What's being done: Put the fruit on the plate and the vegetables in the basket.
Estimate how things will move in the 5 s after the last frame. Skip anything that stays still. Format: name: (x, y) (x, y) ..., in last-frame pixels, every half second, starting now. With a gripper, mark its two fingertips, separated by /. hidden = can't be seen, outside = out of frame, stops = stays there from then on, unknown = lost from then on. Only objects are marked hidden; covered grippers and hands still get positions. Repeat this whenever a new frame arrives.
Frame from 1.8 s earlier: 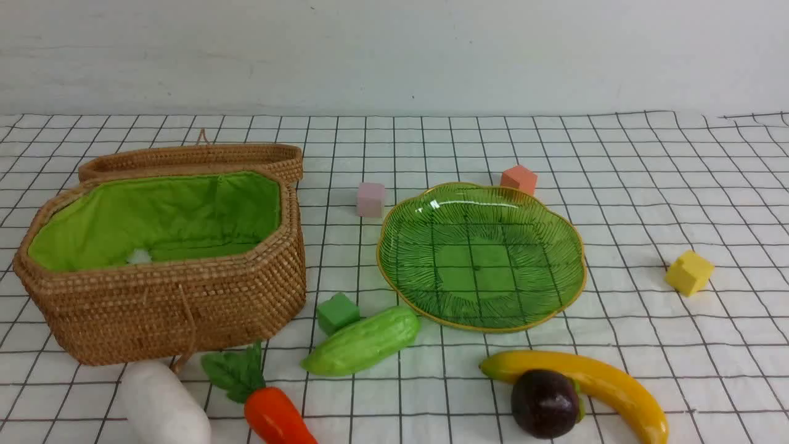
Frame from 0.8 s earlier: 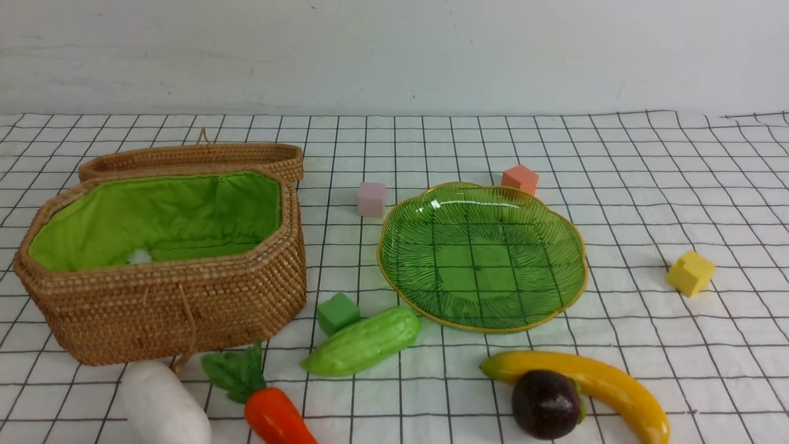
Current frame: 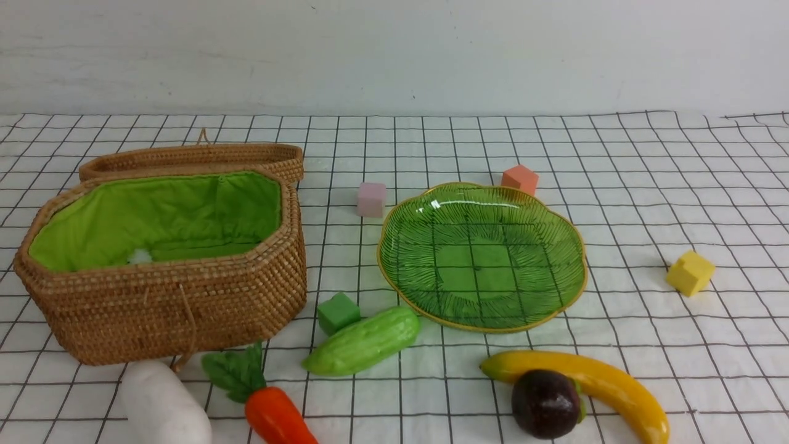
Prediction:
white radish: (165, 411) (156, 413) (146, 416) (124, 356) (91, 120) (188, 168) (198, 182) (205, 190) (205, 190) (204, 202) (184, 189)
robot's left gripper: outside (69, 346)/(102, 325) outside/(190, 410) (103, 395)/(165, 360) (80, 145)/(130, 104) (139, 144)/(197, 105) (127, 363)/(201, 322) (89, 182)/(159, 145) (150, 193)/(211, 167) (177, 203)/(227, 181) (154, 194)/(197, 164)

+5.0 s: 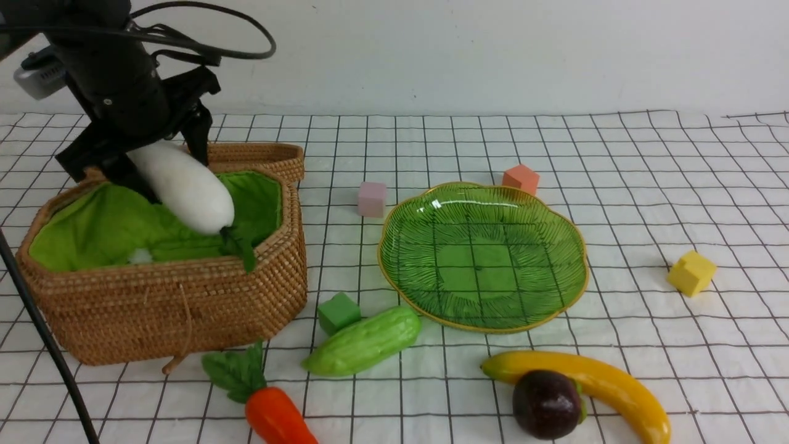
white radish: (184, 189) (207, 186) hidden hidden hidden (210, 247) stops
orange carrot: (271, 411) (271, 411) (271, 413) (269, 416) (277, 418) (212, 282) (173, 212) (162, 234) (155, 264) stops
green gourd: (364, 343) (364, 343) (364, 343) (364, 343) (364, 343) (364, 343) (364, 343) (364, 343) (353, 331) (302, 272) (251, 213)
robot's left gripper: (154, 194)/(197, 164) (179, 220)/(202, 181) (159, 148)/(209, 101) (231, 411)/(286, 369) outside/(311, 419) (204, 343)/(242, 315) (143, 219)/(167, 189) (153, 210)/(201, 163) (378, 267)/(417, 294) (381, 303)/(410, 336) (383, 322)/(408, 352)

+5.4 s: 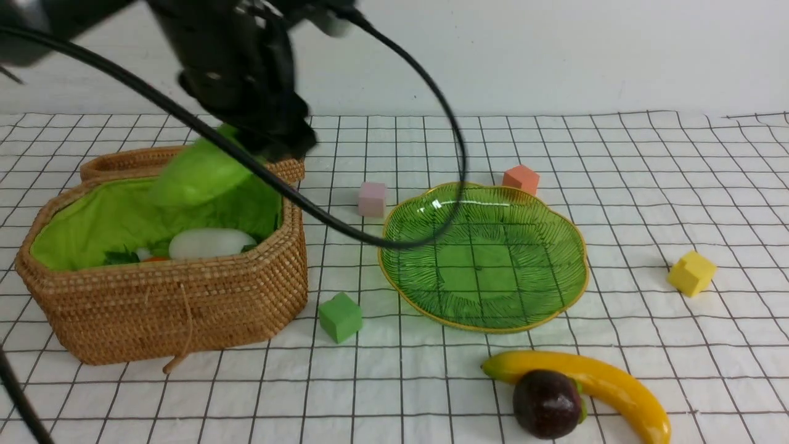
green gourd: (210, 165) (143, 194) (131, 247) stops
robot's left gripper: (230, 117)/(265, 149) (175, 150)/(219, 181) (98, 76)/(157, 96) outside outside outside outside stops
robot's right gripper: outside outside outside outside outside outside outside outside outside (681, 350)/(703, 330) outside

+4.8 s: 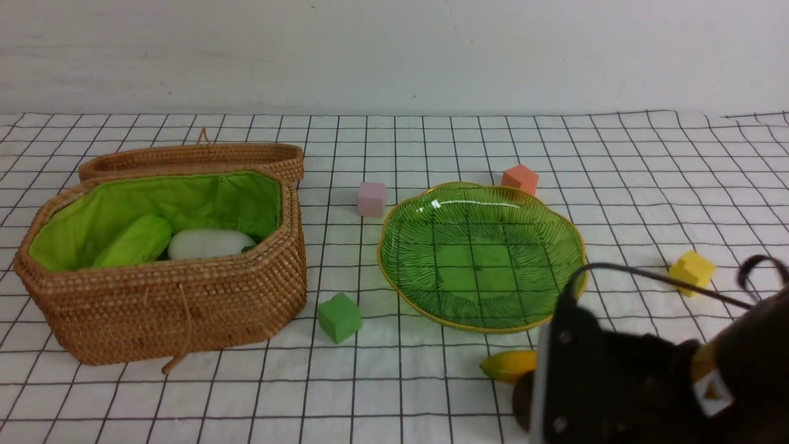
orange mango: hidden hidden hidden (491, 172) (507, 227) (510, 248) (506, 253) (508, 252) (496, 254) stops
yellow banana: (587, 386) (587, 386) hidden (587, 386) (587, 386) (588, 384) (607, 345) (555, 163) (501, 234) stops
dark purple mangosteen: (546, 403) (546, 403) hidden (546, 403) (546, 403) (546, 403) (547, 406) (545, 390) (545, 390) (545, 390) (563, 401)
robot's right gripper: outside outside outside/(425, 375) (476, 219)/(518, 199) (523, 252)/(569, 227) (605, 372)/(651, 344) (626, 396)/(645, 377) (578, 201)/(601, 186) (530, 230)/(567, 211) (522, 301)/(573, 288) (523, 394)/(561, 376)

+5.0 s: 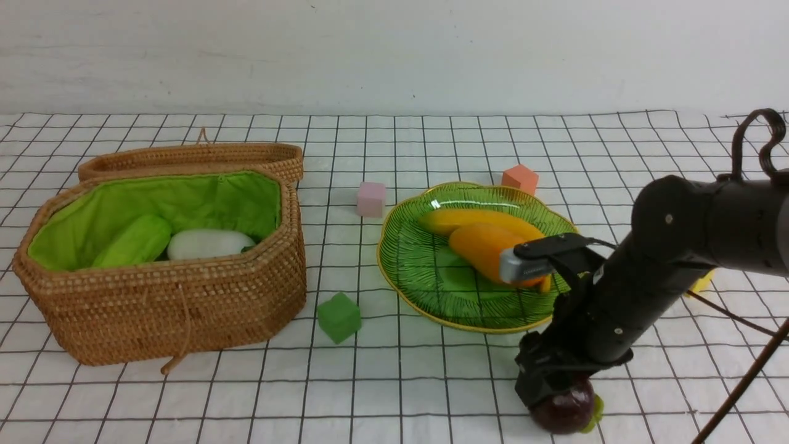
dark purple mangosteen: (563, 401) (499, 265) (448, 255) (457, 277) stops
robot's right gripper: (523, 394)/(561, 376) (462, 253)/(497, 238) (420, 245)/(454, 235) (453, 259)/(487, 239) (713, 230)/(714, 229) outside outside outside stops

